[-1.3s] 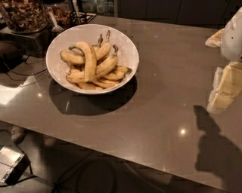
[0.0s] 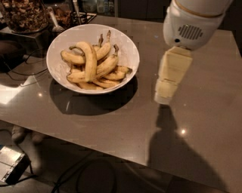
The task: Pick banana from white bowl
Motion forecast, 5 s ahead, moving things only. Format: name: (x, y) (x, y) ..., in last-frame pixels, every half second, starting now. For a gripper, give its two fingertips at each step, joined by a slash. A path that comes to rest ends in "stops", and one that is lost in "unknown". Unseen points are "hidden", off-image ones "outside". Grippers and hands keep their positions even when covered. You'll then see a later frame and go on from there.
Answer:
robot gripper: (160, 102)/(172, 42) (145, 100)/(160, 41) (129, 99)/(148, 41) (110, 98)/(136, 41) (92, 92)/(130, 40) (74, 82)/(122, 38) (64, 74)/(112, 40) (65, 65)/(105, 43) (72, 60)/(99, 46) (75, 64)/(100, 51) (78, 65)/(99, 54)

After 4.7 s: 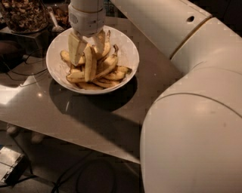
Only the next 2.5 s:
yellow banana: (87, 59) (87, 59) (87, 59) (88, 58) (91, 54) (100, 51)
robot gripper: (76, 65)/(101, 53) (79, 64)/(99, 54) (82, 64)/(97, 55) (85, 62)/(97, 54) (88, 59)/(98, 51) (99, 57)/(107, 48)

